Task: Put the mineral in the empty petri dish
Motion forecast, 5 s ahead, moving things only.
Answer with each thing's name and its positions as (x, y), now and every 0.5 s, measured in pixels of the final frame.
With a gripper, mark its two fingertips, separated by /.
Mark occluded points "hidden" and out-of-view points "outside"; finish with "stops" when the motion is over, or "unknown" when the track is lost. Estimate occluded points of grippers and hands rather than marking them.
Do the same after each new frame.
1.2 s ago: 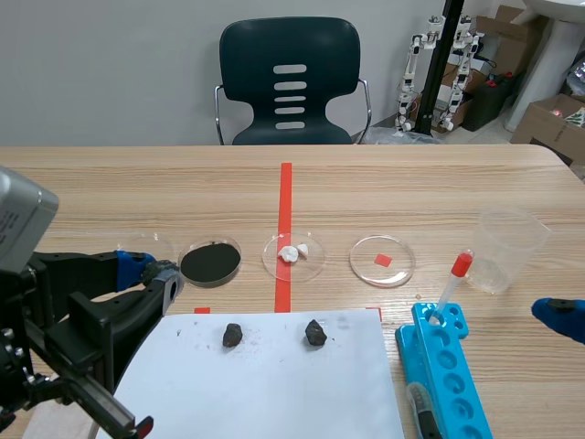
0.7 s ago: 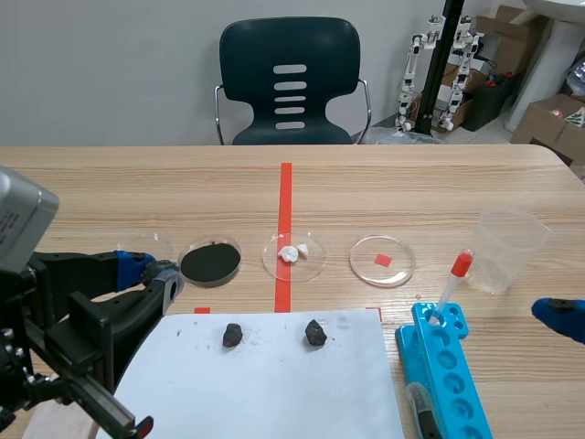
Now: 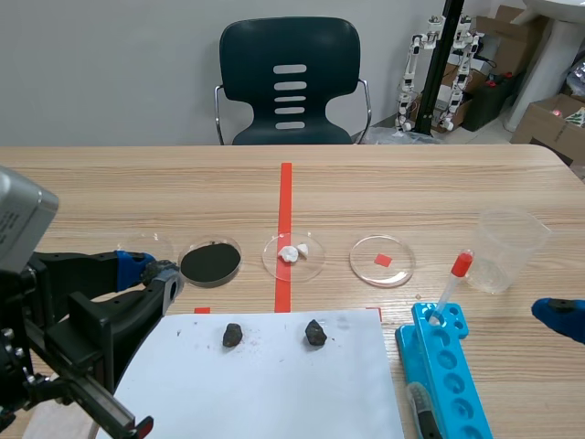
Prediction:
dark gray mineral rock: (161, 273) (182, 271) hidden hidden hidden hidden (141, 252) stops
robot's left gripper: (154, 269)/(168, 277) (174, 270)/(185, 274) (167, 242)/(178, 242) (144, 232)/(154, 231) (131, 246)/(141, 245) (130, 249)/(141, 248) (112, 250)/(159, 246) (98, 244)/(165, 239) (98, 232)/(167, 229) stops

